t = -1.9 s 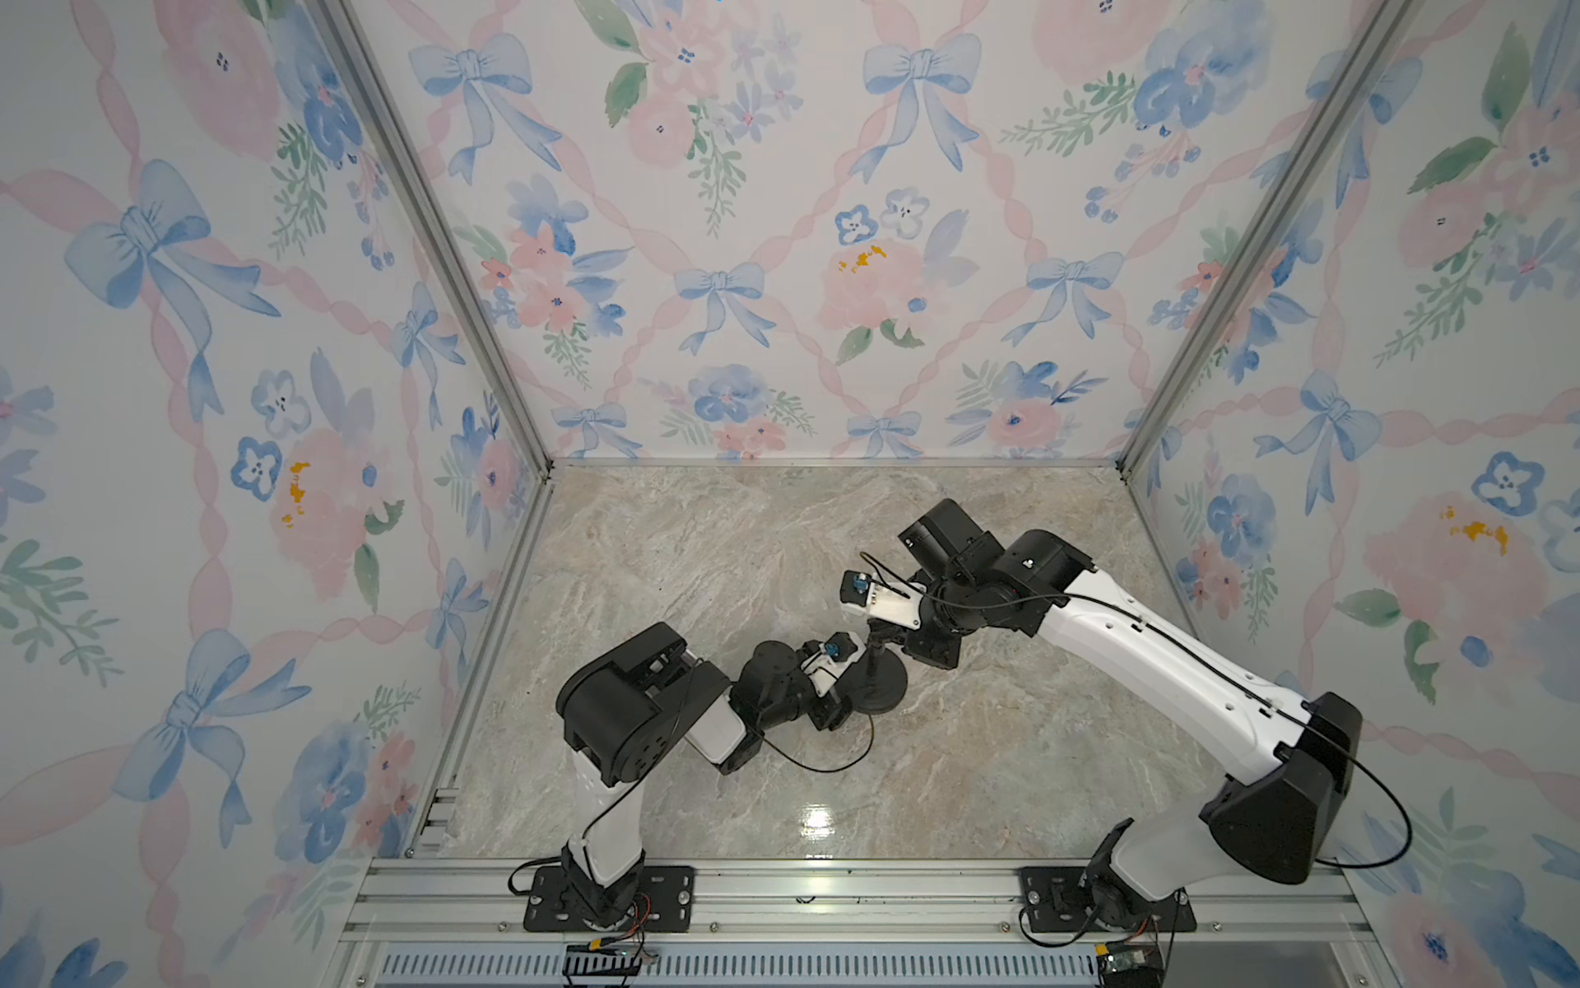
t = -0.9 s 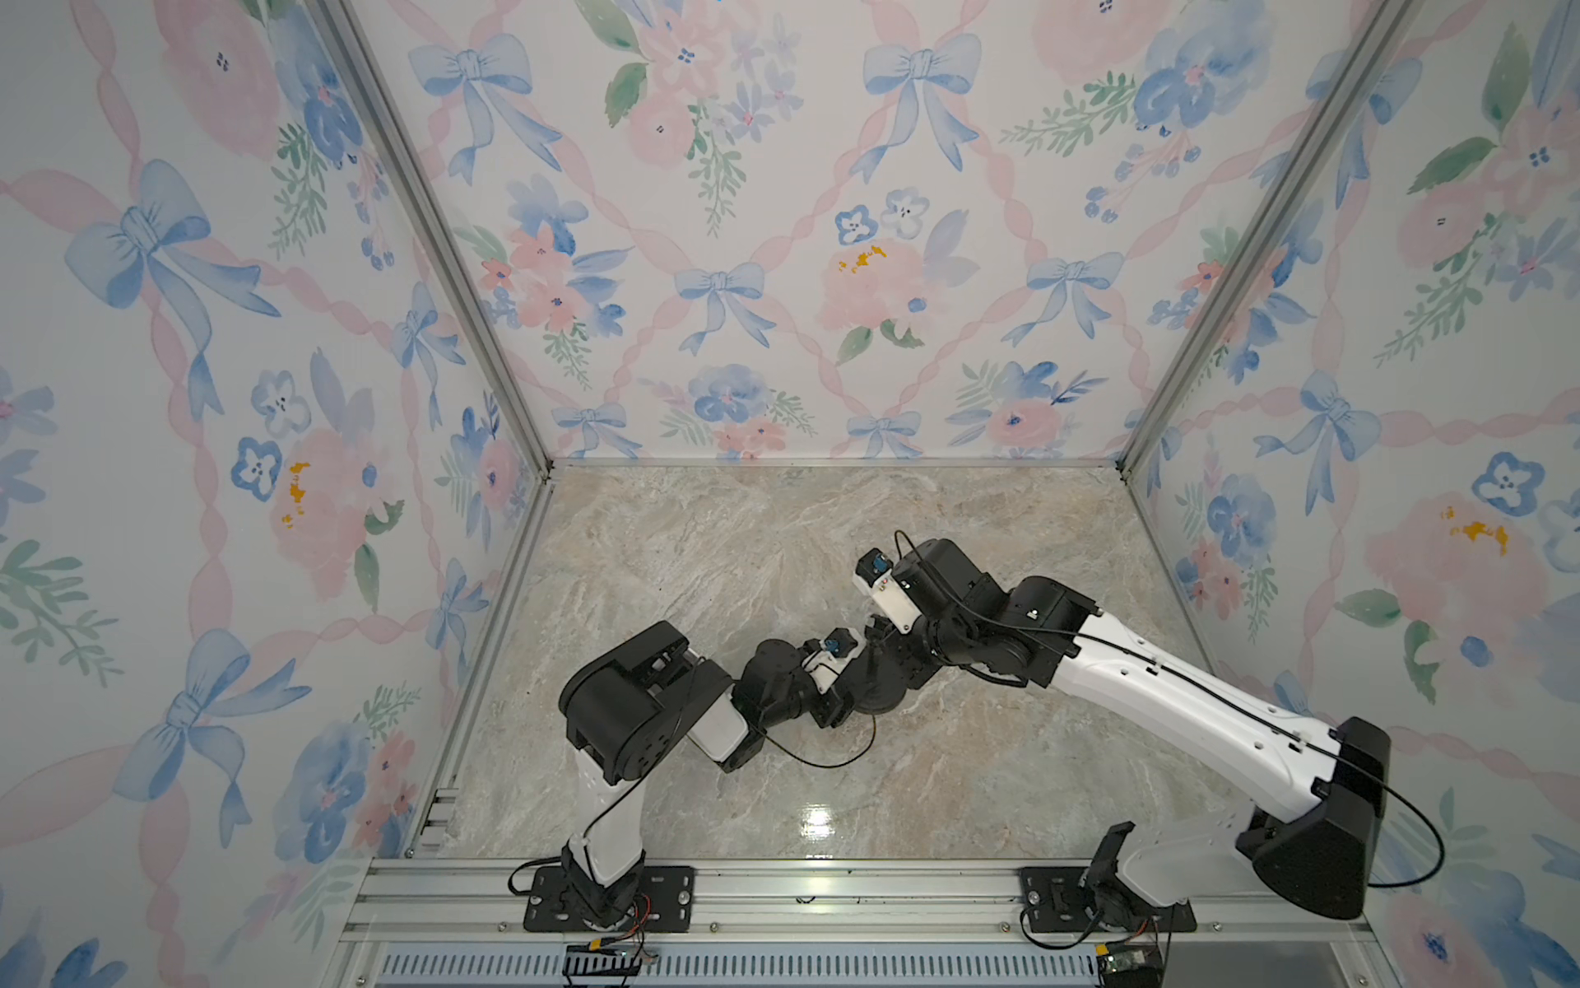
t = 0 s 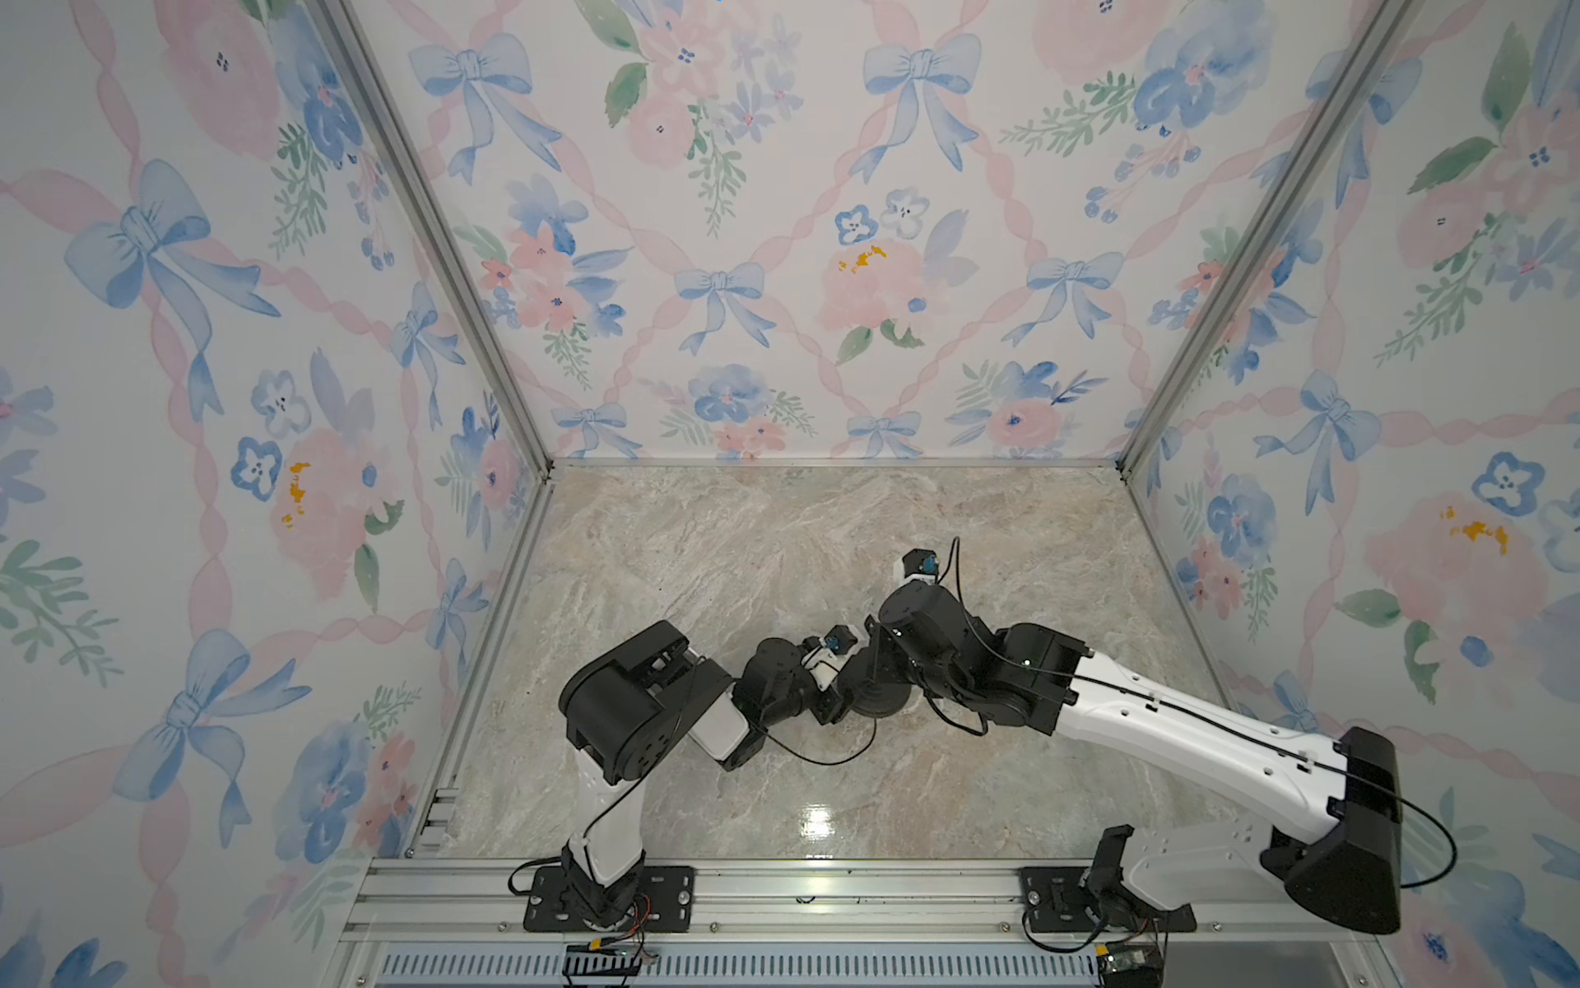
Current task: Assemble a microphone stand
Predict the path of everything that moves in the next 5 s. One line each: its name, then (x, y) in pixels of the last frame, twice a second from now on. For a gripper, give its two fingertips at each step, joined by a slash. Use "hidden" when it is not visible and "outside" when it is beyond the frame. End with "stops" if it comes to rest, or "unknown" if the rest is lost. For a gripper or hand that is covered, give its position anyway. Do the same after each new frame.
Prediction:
robot's left gripper: (846, 650)/(871, 683) (838, 649)/(865, 685) (874, 643)/(893, 669) (883, 650)/(889, 659) (884, 650)/(890, 659) (883, 651)/(889, 660) (883, 651)/(888, 659) (876, 645)/(889, 664) (879, 637)/(899, 663) (882, 631)/(899, 653) (888, 627)/(899, 641)
robot's right gripper: (873, 638)/(876, 638) (880, 640)/(884, 641) (879, 642)/(883, 642) (880, 644)/(891, 645) (918, 615)/(936, 614) (905, 612)/(927, 610) (887, 618)/(907, 617) stops

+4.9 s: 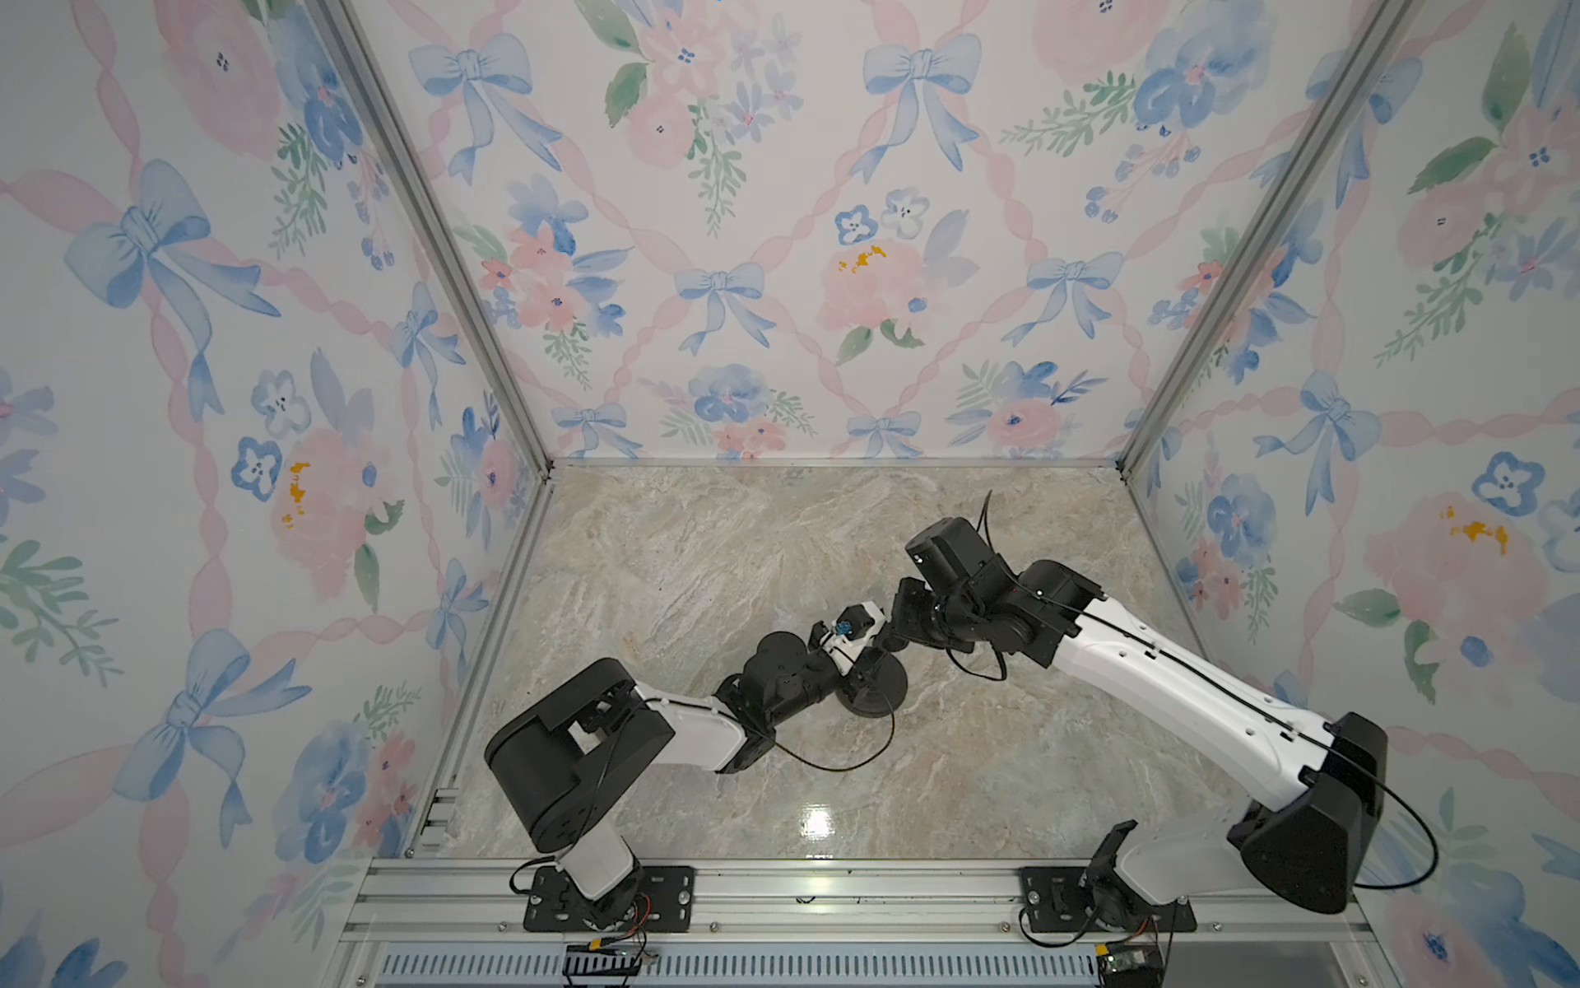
robot's left gripper: (888, 627)/(899, 641) (887, 635)/(897, 649) (885, 642)/(893, 658) (885, 645)/(893, 660) (884, 644)/(892, 660) (886, 646)/(893, 661) (884, 647)/(894, 669) (856, 657)/(877, 691) (848, 675)/(873, 710) stops
robot's right gripper: (894, 617)/(900, 618) (883, 625)/(904, 626) (895, 645)/(900, 593) (905, 663)/(884, 619) (895, 668)/(875, 630) (900, 667)/(884, 638) (892, 663)/(881, 647) (888, 662)/(882, 652) (889, 651)/(887, 643) stops

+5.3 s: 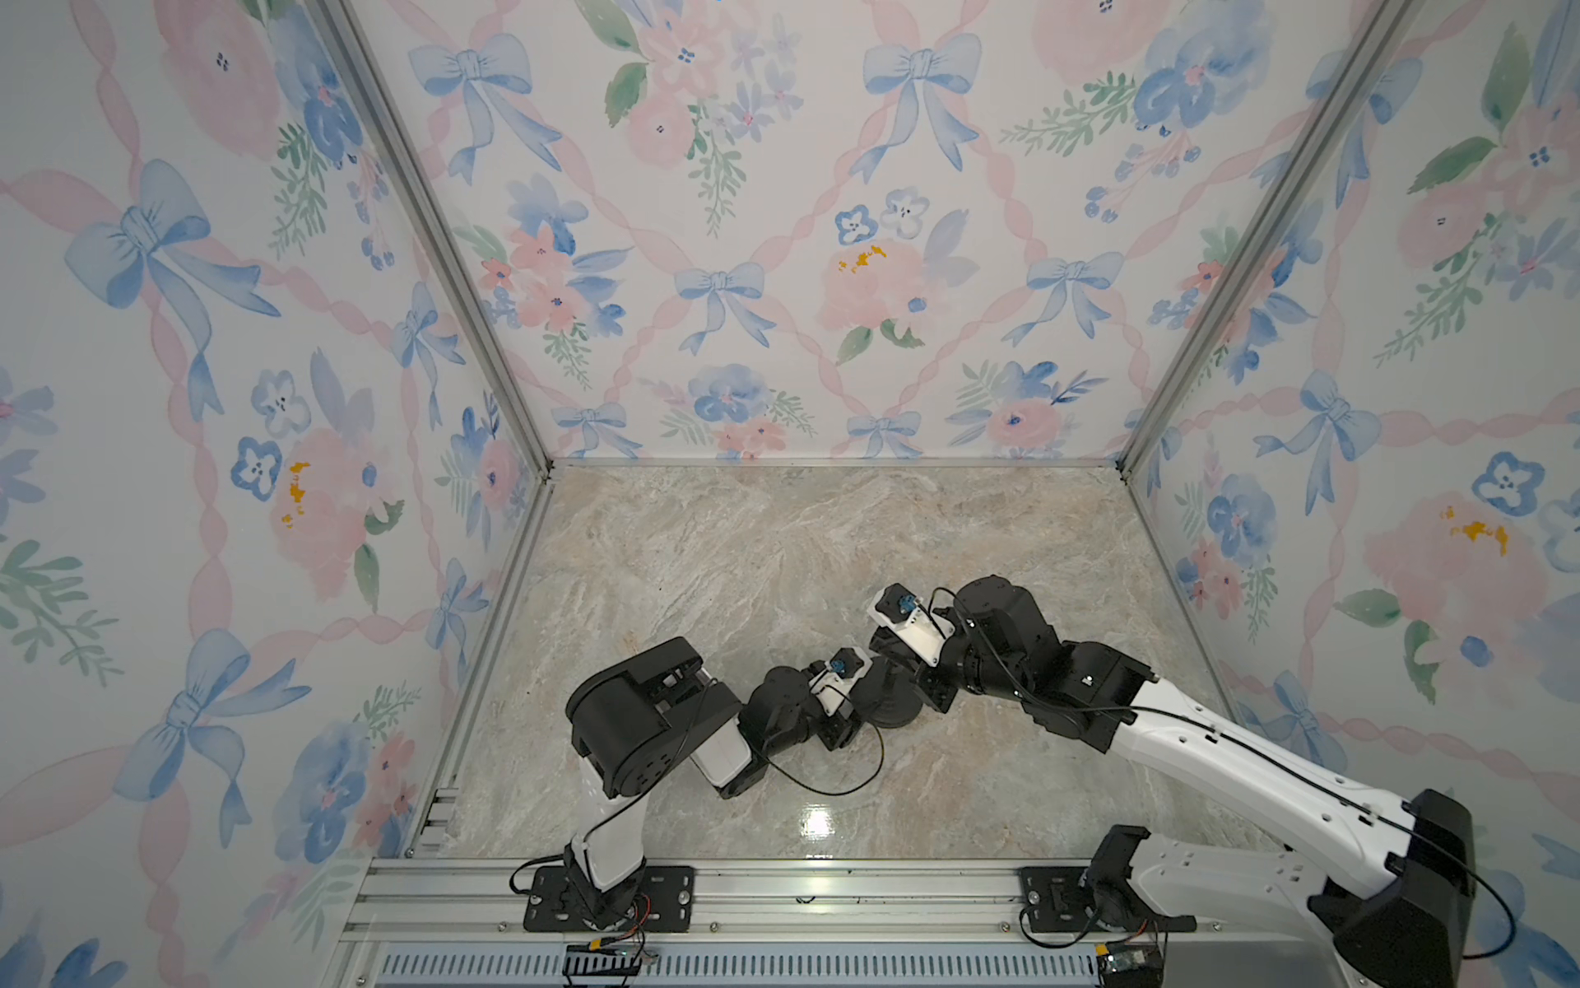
robot's left gripper: (855, 672)/(880, 704) (860, 669)/(884, 700) (860, 669)/(884, 700) (858, 667)/(883, 698) (877, 632)/(904, 668) (910, 641)/(924, 665) stops
robot's right gripper: (885, 650)/(887, 646) (889, 639)/(892, 637) (891, 638)/(894, 637) (894, 637)/(897, 636) (897, 634)/(900, 633) (897, 634)/(901, 633) (907, 643)/(922, 641) (975, 585)/(1002, 583) (927, 616)/(954, 620) (919, 622)/(926, 625) (919, 620)/(924, 624)

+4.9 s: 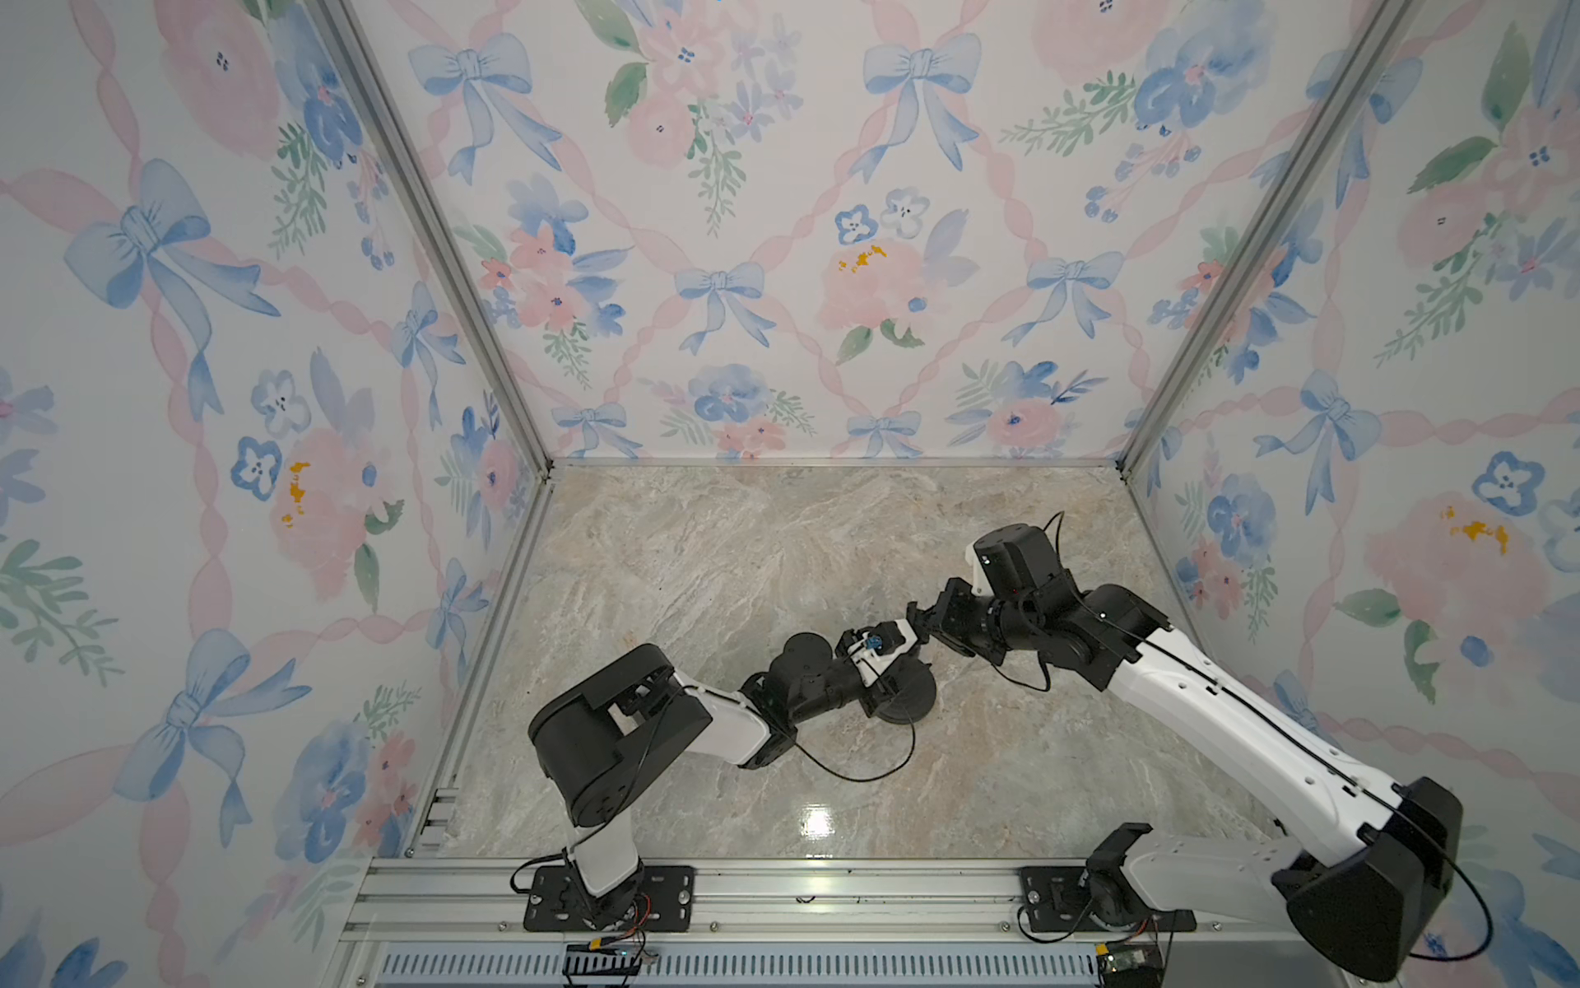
robot's right gripper: (920, 620)/(924, 623) (921, 626)/(928, 632) (920, 622)/(930, 630) (938, 613)/(968, 591) (940, 656)/(928, 608) (938, 640)/(927, 614) (935, 632)/(931, 624) (930, 642)/(929, 636) stops

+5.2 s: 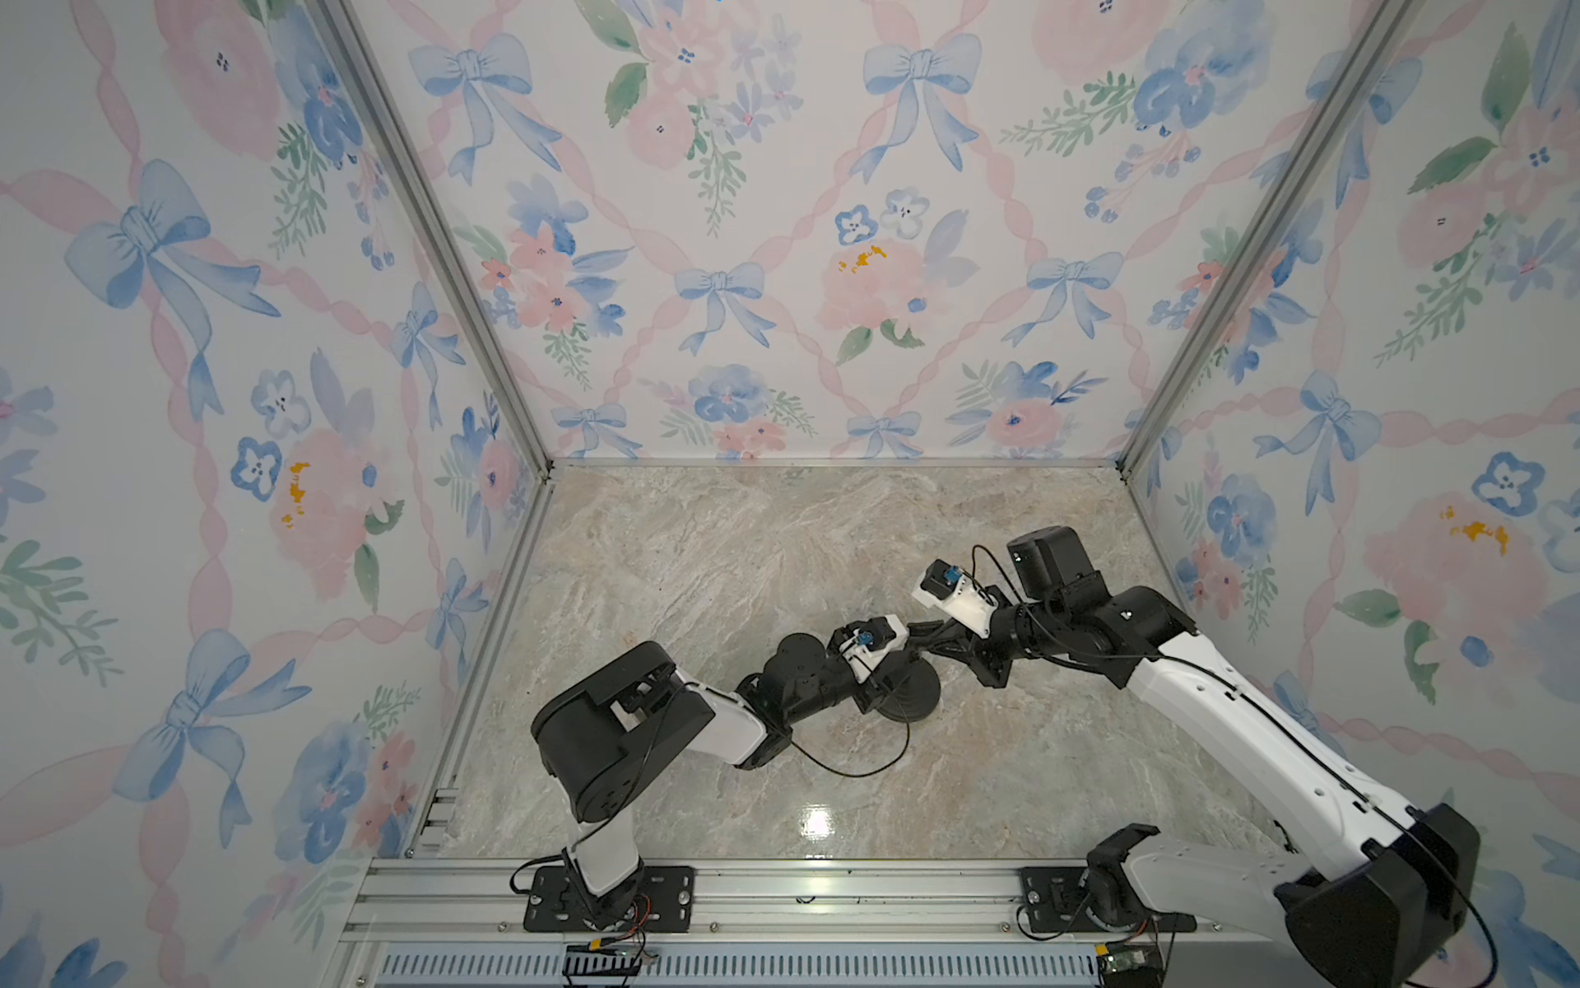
robot's left gripper: (900, 629)/(921, 662) (910, 625)/(927, 654) (923, 633)/(931, 647) (925, 634)/(934, 647) (928, 634)/(936, 648) (930, 632)/(938, 646) (932, 629)/(940, 643) (931, 628)/(939, 642) (932, 629)/(940, 642) (931, 627)/(939, 641) (921, 619)/(935, 641)
robot's right gripper: (931, 646)/(932, 642) (934, 642)/(936, 638) (934, 637)/(935, 633) (936, 638)/(939, 631) (942, 649)/(953, 623) (939, 609)/(952, 587) (940, 618)/(951, 601) (925, 605)/(926, 603) (939, 615)/(949, 602) stops

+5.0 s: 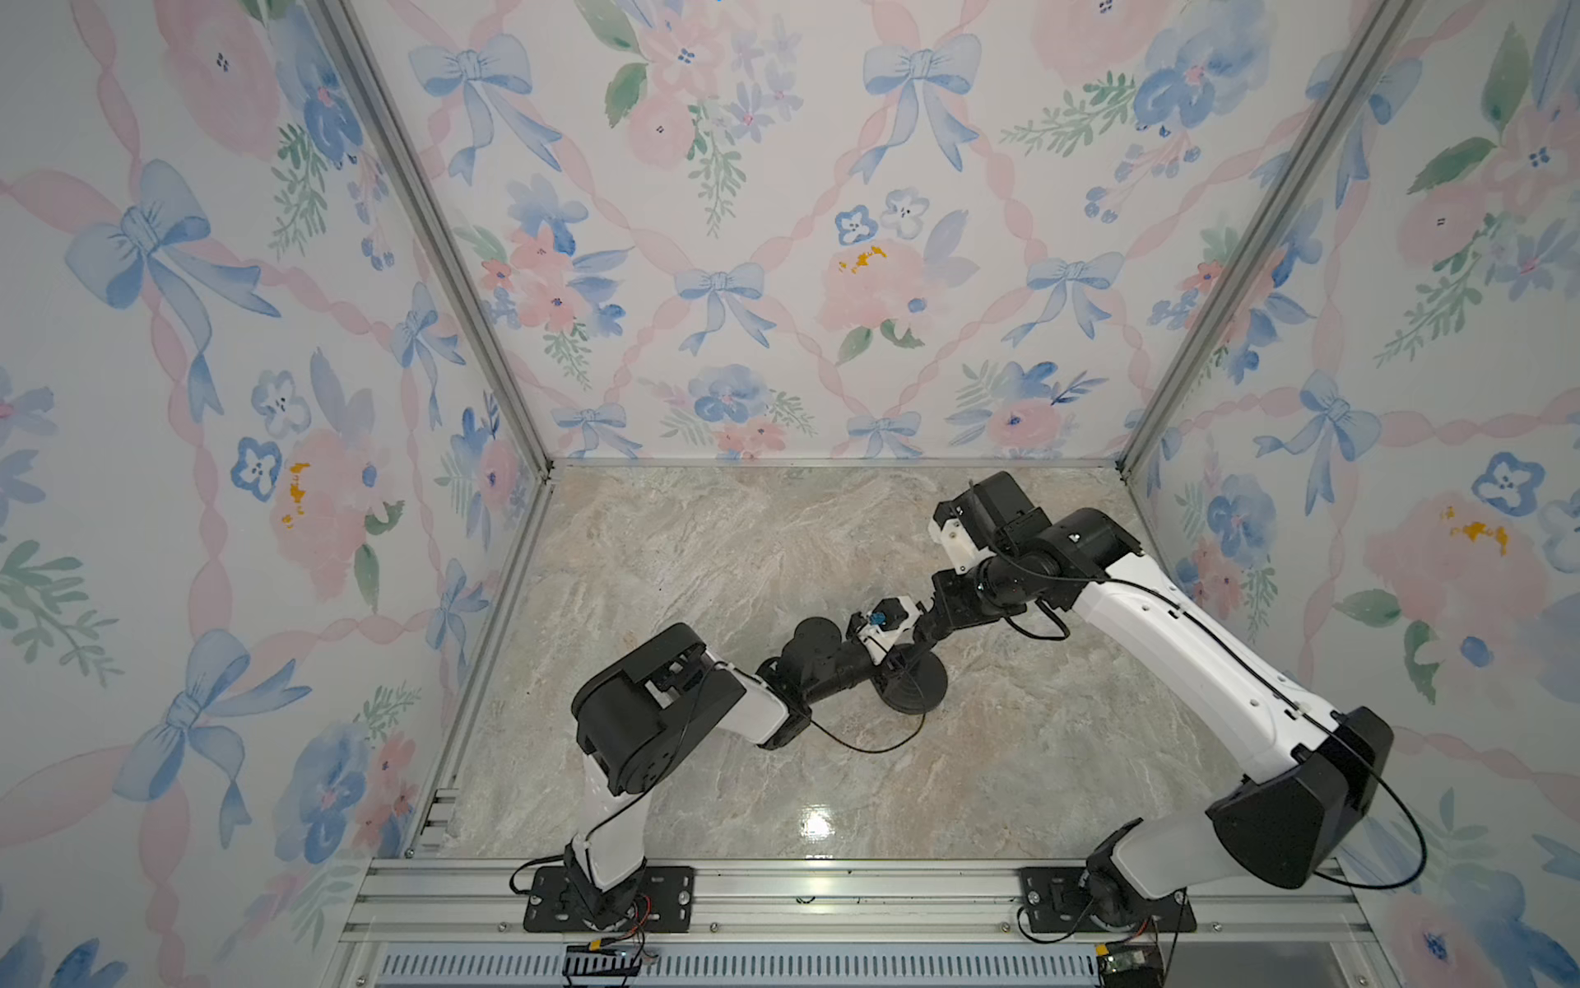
robot's right gripper: (939, 612)/(943, 611) (942, 617)/(946, 618) (941, 617)/(945, 619) (947, 615)/(967, 621) (948, 645)/(951, 606) (955, 655)/(936, 614) (940, 630)/(927, 609) (928, 616)/(926, 611) (928, 622)/(927, 618) (914, 632)/(914, 628) (899, 633)/(901, 631)

